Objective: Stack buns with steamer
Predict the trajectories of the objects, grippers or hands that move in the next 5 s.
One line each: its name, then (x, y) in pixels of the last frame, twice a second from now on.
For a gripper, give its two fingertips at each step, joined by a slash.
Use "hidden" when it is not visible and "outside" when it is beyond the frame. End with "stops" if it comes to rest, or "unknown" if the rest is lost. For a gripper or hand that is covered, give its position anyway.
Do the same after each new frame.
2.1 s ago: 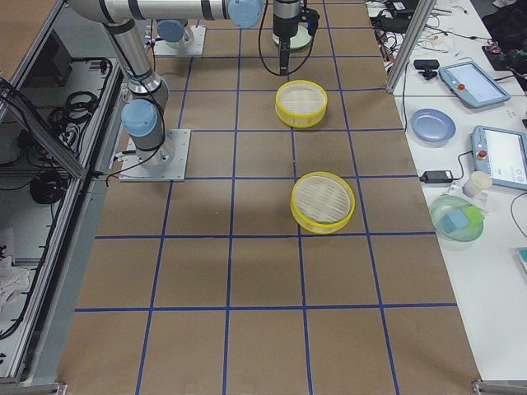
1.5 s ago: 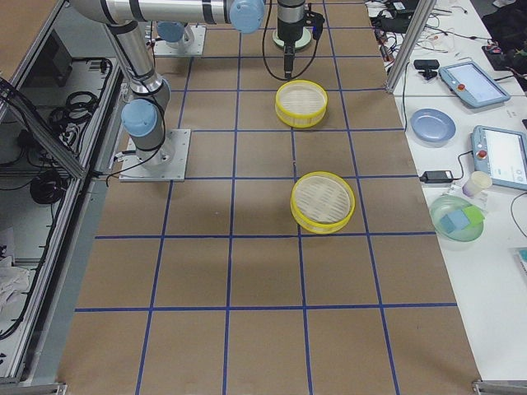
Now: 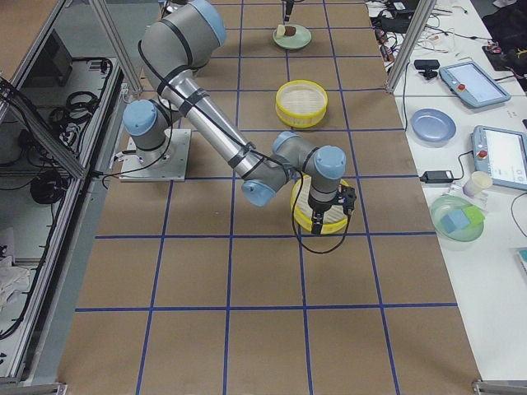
yellow steamer tray: (323, 202) (323, 202) (323, 202) (324, 197) (326, 186) (329, 176) (331, 159) (330, 144) (331, 140) (329, 133) (321, 118)
white bun: (280, 31) (280, 31) (280, 31) (283, 33) (289, 38) (294, 42) (298, 55) (297, 72) hidden hidden hidden
right gripper: (316, 234)/(316, 225) (320, 233)/(320, 226) (324, 232)/(324, 226) (326, 226)/(326, 221) (326, 214)/(326, 210) (326, 203)/(326, 199) (326, 185)/(327, 181) (323, 168)/(324, 164) (322, 163)/(323, 159) (320, 155)/(321, 151) (314, 138)/(315, 134)
left gripper: (286, 23)/(287, 18) (283, 27)/(284, 22) (281, 32)/(282, 27) (282, 35)/(284, 30) (288, 38)/(289, 34) (294, 42)/(295, 37) (298, 53)/(298, 49) (296, 70)/(297, 66) (296, 77)/(297, 72) (299, 76)/(300, 70) (308, 62)/(308, 56)

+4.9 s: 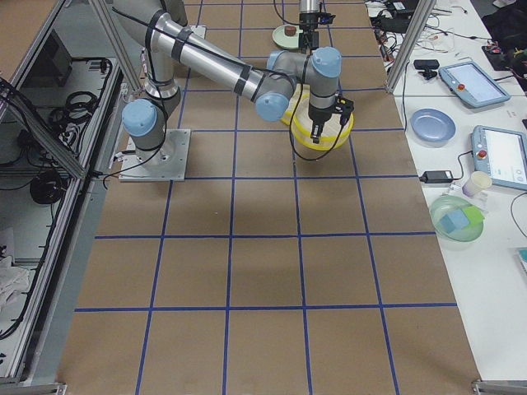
yellow steamer tray: (323, 122) (313, 98) (308, 89) (307, 91) (306, 92) stops
right gripper: (315, 143)/(316, 139) (309, 116)/(310, 113) (307, 106)/(307, 103) (306, 108)/(306, 104) (306, 110)/(306, 105) (304, 110)/(304, 106) (301, 110)/(302, 105) (301, 111)/(302, 105) (301, 102)/(301, 96) (300, 89)/(300, 82) (299, 81)/(299, 74)
left gripper: (308, 62)/(308, 56) outside outside outside (288, 29)/(289, 24) (287, 29)/(288, 24) (286, 31)/(288, 26) (290, 32)/(291, 27) (292, 35)/(293, 30) (294, 38)/(295, 33) (296, 47)/(296, 42)

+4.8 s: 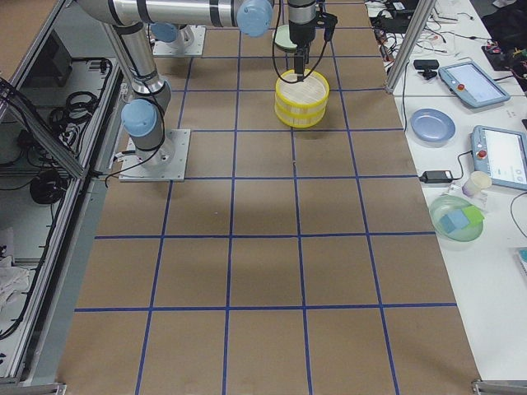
right gripper: (300, 81)/(300, 75) (298, 80)/(298, 74) (296, 79)/(296, 72) (296, 79)/(296, 72) (295, 78)/(295, 72) (292, 70)/(292, 64) (290, 63)/(290, 58) stops
left gripper: (296, 40)/(296, 35) (296, 55)/(296, 50) (296, 70)/(296, 65) (298, 74)/(299, 69) (300, 64)/(300, 58) (296, 51)/(296, 45) (291, 39)/(291, 34) stops

